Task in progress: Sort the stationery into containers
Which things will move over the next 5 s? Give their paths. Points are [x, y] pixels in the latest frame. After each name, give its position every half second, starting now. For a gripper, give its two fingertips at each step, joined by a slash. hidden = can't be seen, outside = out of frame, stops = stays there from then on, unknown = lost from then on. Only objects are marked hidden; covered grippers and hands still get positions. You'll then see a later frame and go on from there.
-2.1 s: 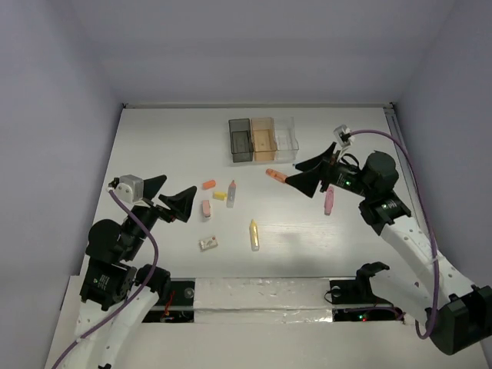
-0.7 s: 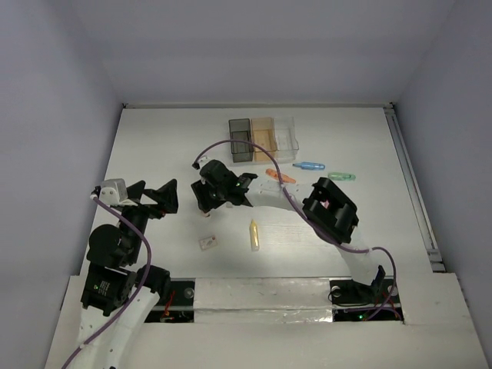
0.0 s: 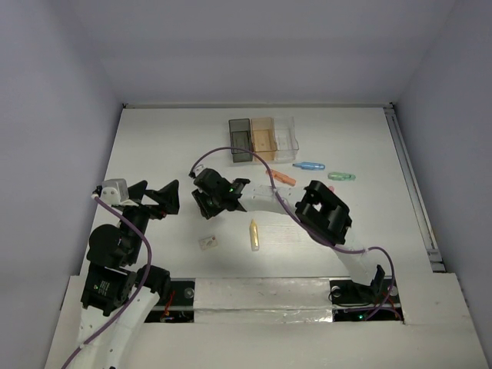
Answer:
pink mini stapler: hidden [214, 146] hidden [241, 147] hidden [241, 147] stops
small white staple box: [208, 243] [208, 243] [208, 243] [208, 243] [208, 243] [208, 243] hidden [213, 215] [230, 151] [240, 131] [239, 138]
robot's right gripper: [204, 213]/[211, 208] [208, 177]/[215, 174] [240, 127]/[248, 126] [234, 138]/[251, 136] [213, 172]/[226, 160] [212, 245]/[218, 224] [210, 248]/[214, 231] [213, 238]/[217, 229] [230, 156]/[237, 152] [247, 140]/[254, 138] [240, 138]/[256, 135]

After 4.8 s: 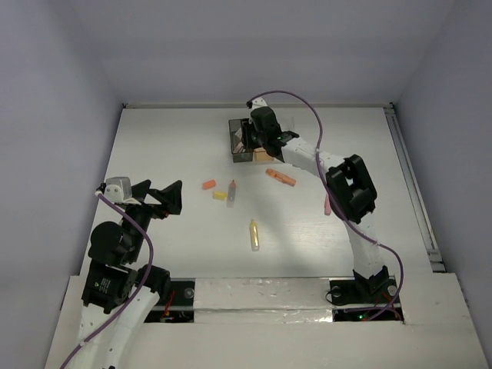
orange correction tape pen: [281, 177] [281, 177] [281, 177] [281, 177] [278, 180] [273, 178] [272, 180] [276, 185] [268, 169] [252, 167] [249, 169]
robot's left gripper: [150, 179]/[180, 180] [151, 179]/[181, 180] [151, 179]/[181, 180] [153, 179]/[183, 180] [153, 179]/[183, 180] [153, 179]/[183, 180] [155, 178]/[185, 181] [164, 177]/[192, 180] [205, 185]/[212, 187] [217, 181]/[225, 184] [236, 187]/[249, 195]
robot's right gripper: [244, 139]/[253, 137] [245, 142]/[259, 139] [284, 165]/[297, 163] [277, 182]/[293, 178] [266, 190]/[282, 186] [264, 191]/[282, 188] [267, 175]/[282, 173] [272, 173]/[278, 172] [268, 156]/[274, 156] [244, 157]/[249, 156] [243, 157]/[247, 156]

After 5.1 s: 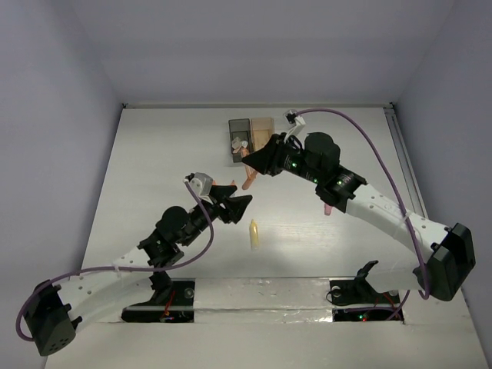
orange correction tape pen: [249, 169] [247, 170] [246, 169] [247, 167] [247, 165] [243, 165] [240, 167] [238, 169] [239, 171] stops
robot's left gripper: [237, 186]/[250, 194] [236, 181]/[251, 189] [244, 184]/[247, 185] [243, 183]/[246, 185] [241, 180]/[244, 181] [240, 180]/[243, 180] [238, 179]/[241, 179] [237, 178]/[241, 179] [236, 180]/[240, 181] stops
robot's right gripper: [242, 158]/[246, 157] [241, 160]/[245, 159] [240, 159]/[244, 158] [244, 157]/[248, 156] [246, 156]/[250, 155] [242, 158]/[246, 157] [238, 159]/[243, 158] [235, 164]/[240, 162] [236, 170]/[241, 168] [237, 173]/[242, 172] [238, 175]/[242, 175]

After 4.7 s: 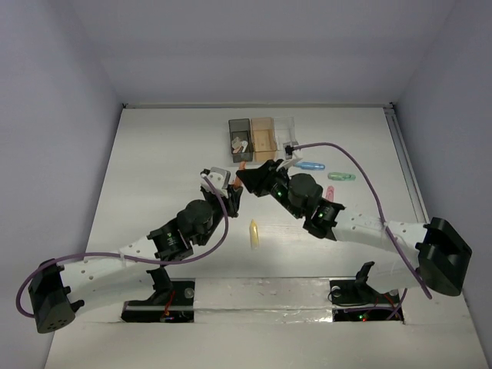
orange correction tape pen: [240, 176] [237, 173] [242, 179] [258, 141] [264, 140] [266, 148] stops
blue correction tape pen: [309, 166] [309, 166] [309, 166] [309, 166] [309, 166] [309, 166] [309, 166] [309, 166] [308, 166] [301, 174] [289, 188]
robot's left gripper: [236, 183]/[240, 184] [237, 181]/[240, 182] [221, 162]/[237, 164] [210, 176]/[235, 180] [216, 204]/[238, 207] [217, 206]/[239, 209] [218, 206]/[240, 211] [215, 203]/[235, 209] [217, 205]/[237, 212] [219, 205]/[240, 212] [221, 205]/[241, 213]
robot's right gripper: [236, 175]/[241, 174] [235, 172]/[240, 171] [240, 181]/[245, 181] [257, 132]/[262, 132] [260, 132]/[265, 132] [256, 136]/[270, 134] [303, 134]/[313, 134] [309, 163]/[325, 161] [315, 161]/[331, 162] [306, 165]/[318, 165] [288, 179]/[305, 176]

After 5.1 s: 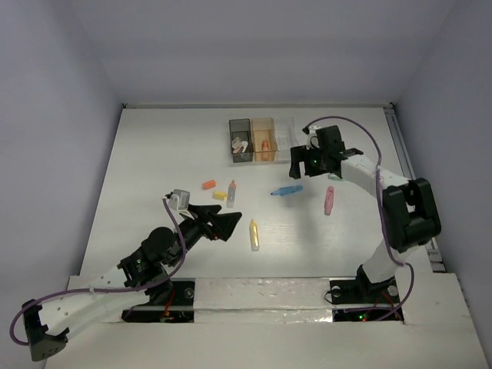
blue correction tape pen: [287, 191] [287, 191] [285, 189] [283, 186] [282, 185] [281, 186] [286, 189] [280, 175] [269, 176] [262, 182] [260, 183]
robot's left gripper: [221, 205]/[241, 213] [222, 205]/[241, 212] [221, 206]/[241, 213] [221, 206]/[240, 212] [221, 206]/[240, 212] [221, 206]/[240, 212] [221, 206]/[240, 213] [222, 203]/[243, 209] [233, 194]/[255, 201] [254, 192]/[255, 192] [263, 192]/[264, 193]
robot's right gripper: [289, 175]/[308, 171] [281, 200]/[300, 200] [274, 184]/[295, 184] [277, 182]/[293, 180] [275, 176]/[290, 174] [278, 175]/[288, 174] [284, 178]/[288, 178] [277, 151]/[281, 151] [263, 157]/[267, 156] [256, 163]/[259, 162] [251, 164]/[255, 163]

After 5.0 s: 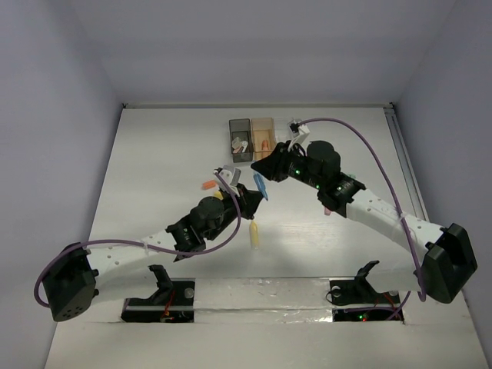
blue correction tape pen: [260, 183] [258, 181] [250, 179] [250, 177] [251, 173] [250, 171] [248, 172] [245, 174] [243, 173] [241, 171] [239, 172]
robot's left gripper: [263, 192]/[263, 192] [266, 193]/[266, 193] [266, 190]/[266, 190] [259, 190]/[260, 191] [235, 199]/[248, 204] [231, 186]/[248, 196] [235, 185]/[250, 196] [237, 182]/[250, 192] [243, 184]/[245, 186] [240, 184]/[243, 185] [238, 181]/[241, 182]
robot's right gripper: [251, 164]/[255, 163] [250, 160]/[254, 159] [242, 169]/[246, 167] [246, 164]/[250, 163] [248, 154]/[253, 153] [244, 149]/[249, 148] [242, 152]/[246, 151] [238, 156]/[242, 155] [237, 155]/[241, 154] [239, 156]/[243, 156] [237, 159]/[241, 158]

